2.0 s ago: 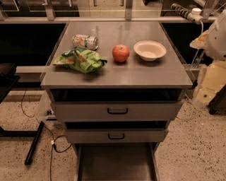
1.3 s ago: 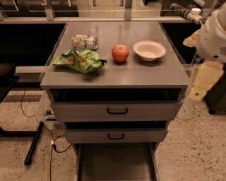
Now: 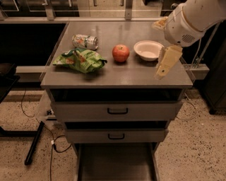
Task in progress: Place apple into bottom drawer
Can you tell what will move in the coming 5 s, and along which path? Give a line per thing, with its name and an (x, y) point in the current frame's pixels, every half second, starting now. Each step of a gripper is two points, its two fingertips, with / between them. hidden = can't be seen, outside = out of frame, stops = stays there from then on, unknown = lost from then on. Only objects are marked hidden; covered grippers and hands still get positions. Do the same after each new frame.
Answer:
robot gripper: (158, 77)/(153, 26) (144, 70)/(141, 23) (130, 62)/(125, 24) (126, 58)/(125, 23) (125, 60)/(128, 25) (126, 63)/(131, 30) (125, 65)/(131, 34) (122, 65)/(128, 35) (120, 65)/(125, 36) (118, 65)/(121, 39) (117, 62)/(119, 45)

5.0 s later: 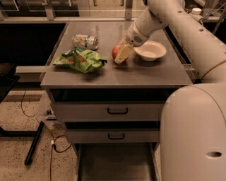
red apple: (120, 54) (118, 53) (115, 51) (118, 51) (130, 54) (142, 58) (150, 70) (153, 82) (153, 91) (151, 106) (148, 125)
robot gripper: (117, 62)/(119, 45) (115, 60)/(117, 44) (113, 58)/(115, 42) (116, 58)/(117, 41) (127, 63)/(129, 45) (139, 67)/(141, 48) (147, 81)/(149, 59) (149, 93)/(151, 71) (149, 103)/(151, 80) (147, 118)/(150, 95) (143, 137)/(146, 113)

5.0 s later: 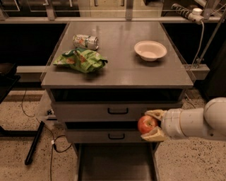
red apple: (148, 125) (149, 133) (149, 135) (147, 138) (145, 143) (143, 148) (140, 153) (139, 154) (133, 157) (129, 160) (126, 163)
robot gripper: (143, 137)/(146, 113) (143, 143)/(148, 122) (143, 145)/(148, 125) (141, 148)/(146, 128) (139, 153)/(144, 133) (138, 157)/(142, 139) (136, 162)/(140, 145) (134, 162)/(138, 146) (129, 164)/(133, 148) (126, 167)/(130, 152) (122, 170)/(126, 155)

